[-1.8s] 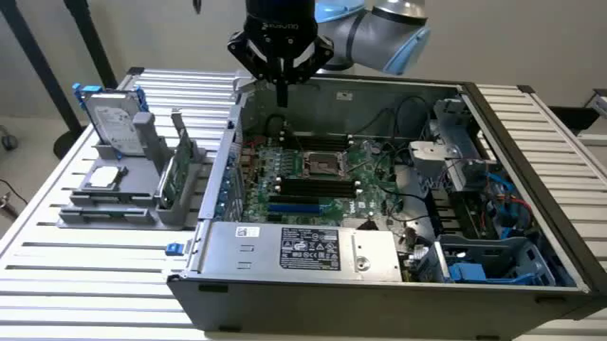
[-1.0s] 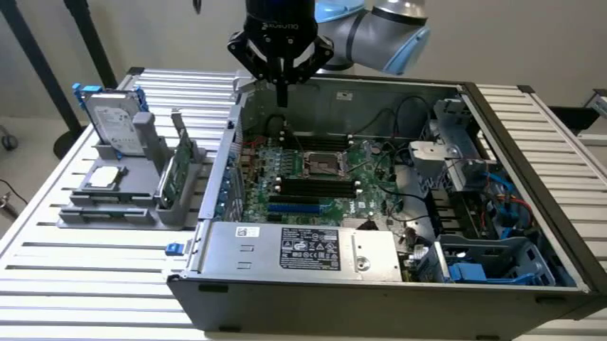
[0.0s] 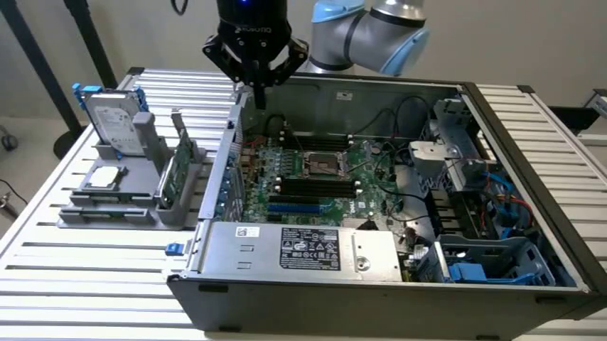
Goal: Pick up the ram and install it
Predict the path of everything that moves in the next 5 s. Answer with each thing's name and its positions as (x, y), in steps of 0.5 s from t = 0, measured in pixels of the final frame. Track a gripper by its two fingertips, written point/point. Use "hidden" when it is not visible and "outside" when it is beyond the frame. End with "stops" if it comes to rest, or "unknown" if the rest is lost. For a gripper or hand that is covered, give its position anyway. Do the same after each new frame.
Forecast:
gripper: (264, 106)/(264, 106) (249, 108)/(248, 108) (233, 110)/(232, 110) (217, 112)/(217, 112) (202, 113)/(201, 113) (186, 115)/(186, 115) (171, 116)/(171, 116) (156, 118)/(155, 118) (141, 119)/(140, 119) (125, 121)/(125, 121) (110, 123)/(110, 123)

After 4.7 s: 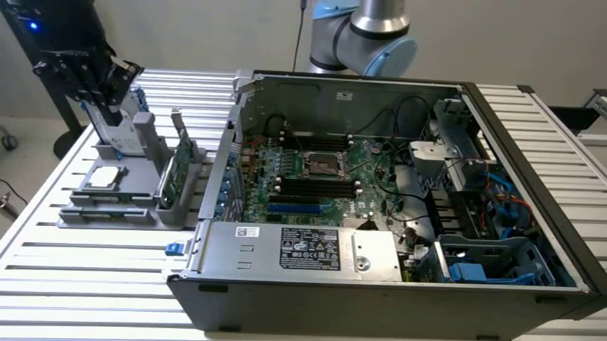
gripper: (119, 122)/(119, 122) (104, 124)/(104, 124) (92, 126)/(91, 126) (87, 130)/(87, 130) (83, 135)/(83, 135) (81, 139)/(81, 139) stops

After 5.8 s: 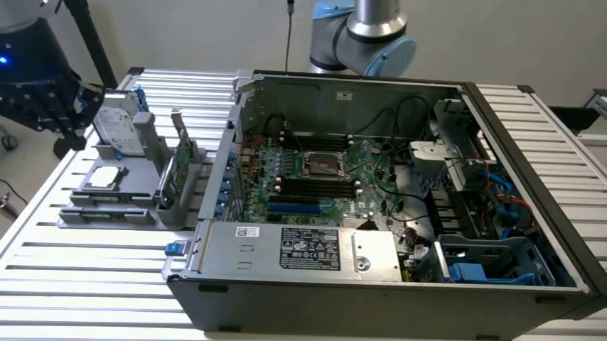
gripper: (82, 146)/(81, 146) (82, 148)/(82, 148) (82, 149)/(82, 149) (83, 150)/(82, 150) (83, 151)/(82, 151) (83, 152)/(83, 152) (84, 154)/(83, 154) (84, 156)/(84, 156) (85, 157)/(85, 157) stops

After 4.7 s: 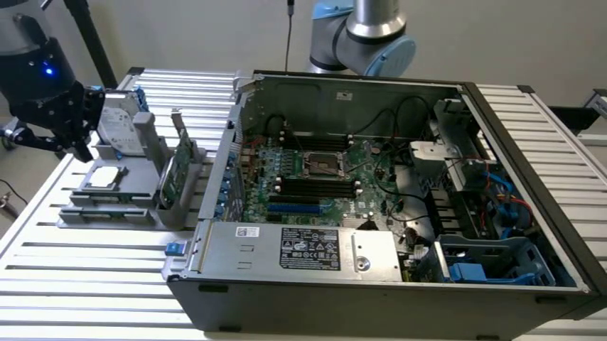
gripper: (86, 159)/(85, 159) (87, 161)/(86, 161) (87, 162)/(87, 162) (88, 164)/(88, 164) (88, 165)/(88, 165) (87, 171)/(87, 171) (87, 179)/(87, 179) (89, 184)/(87, 186) (94, 184)/(85, 196) (97, 186)/(86, 202) (99, 190)/(89, 206)

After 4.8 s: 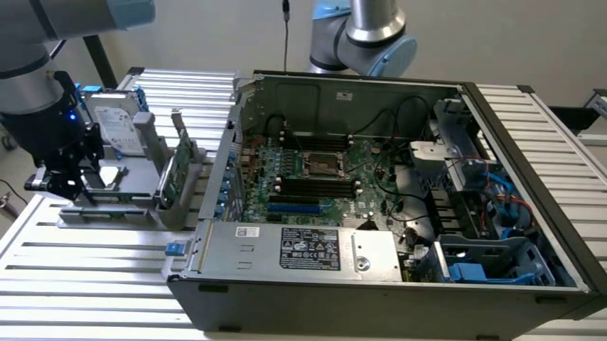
gripper: (98, 189)/(87, 205) (100, 192)/(90, 208) (102, 195)/(93, 211) (104, 196)/(95, 213) (105, 199)/(96, 215) (106, 200)/(98, 217) (107, 201)/(99, 218) (107, 204)/(99, 221) stops

